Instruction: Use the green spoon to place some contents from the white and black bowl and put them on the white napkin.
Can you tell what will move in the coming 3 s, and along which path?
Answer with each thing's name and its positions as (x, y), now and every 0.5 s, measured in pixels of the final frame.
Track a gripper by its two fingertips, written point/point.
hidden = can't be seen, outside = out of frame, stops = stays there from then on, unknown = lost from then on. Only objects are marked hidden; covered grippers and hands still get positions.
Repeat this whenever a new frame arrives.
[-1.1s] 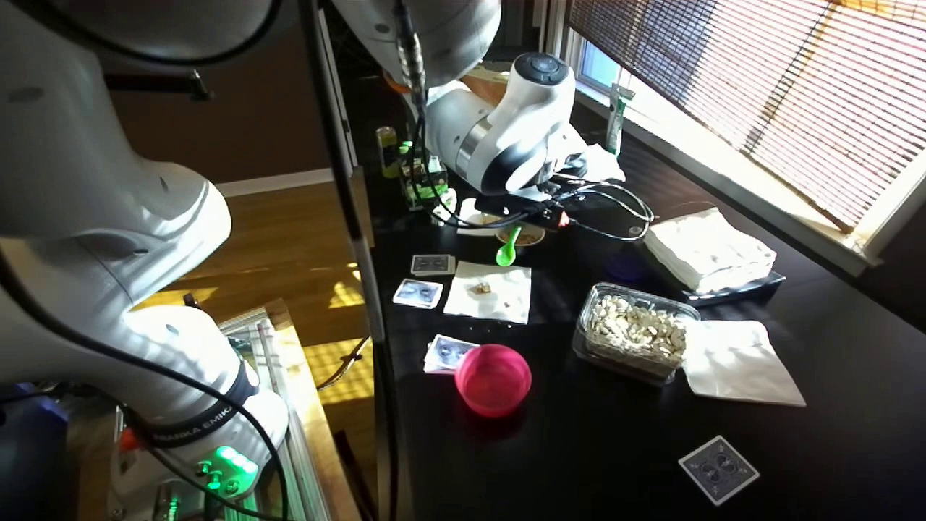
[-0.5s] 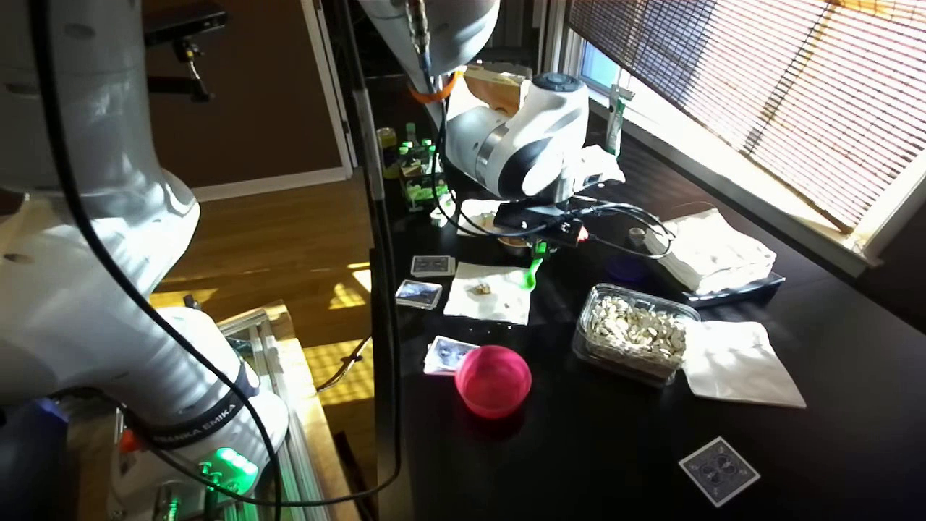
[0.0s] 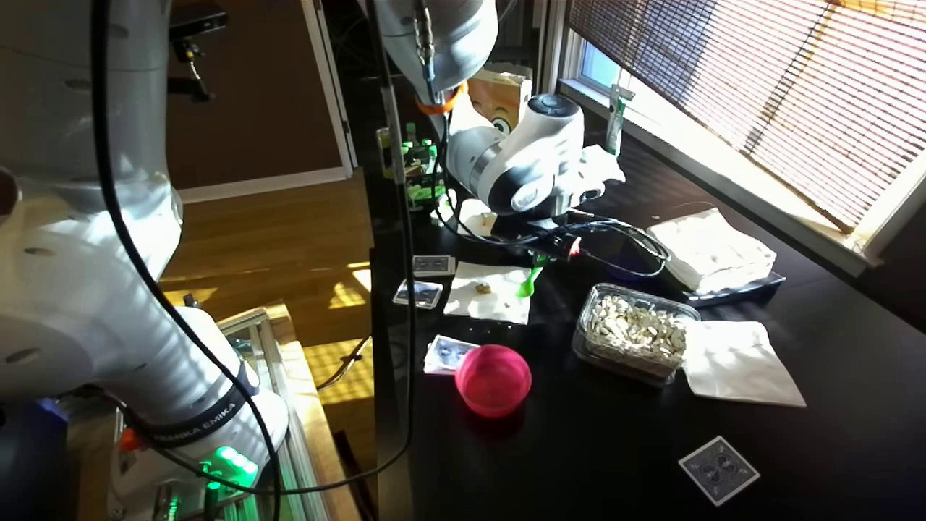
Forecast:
green plastic spoon: (532, 278) (537, 291) (544, 292) stops
gripper: (549, 264)/(539, 261) (557, 276)/(547, 272) (562, 277)/(552, 274) (566, 279)/(556, 275) (572, 272)/(544, 259) (568, 248)/(532, 232) (563, 240)/(526, 224)

